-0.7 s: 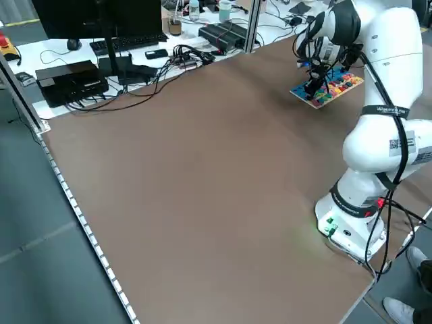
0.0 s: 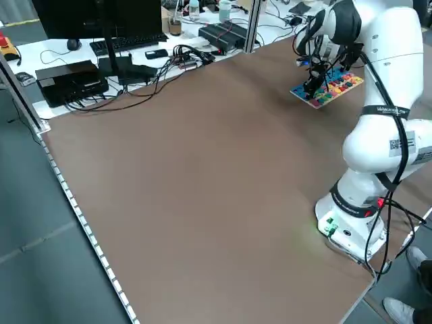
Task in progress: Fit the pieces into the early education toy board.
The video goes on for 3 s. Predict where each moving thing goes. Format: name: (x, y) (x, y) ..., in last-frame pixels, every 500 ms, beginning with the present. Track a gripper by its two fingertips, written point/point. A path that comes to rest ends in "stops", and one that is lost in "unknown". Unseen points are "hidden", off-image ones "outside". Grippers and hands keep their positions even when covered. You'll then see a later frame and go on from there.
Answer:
robot gripper: (304, 94)/(310, 99) (292, 74)/(300, 77) (279, 55)/(290, 55) (267, 35)/(281, 33) (258, 17)/(276, 13) (253, 8)/(274, 3) (253, 12)/(275, 7)

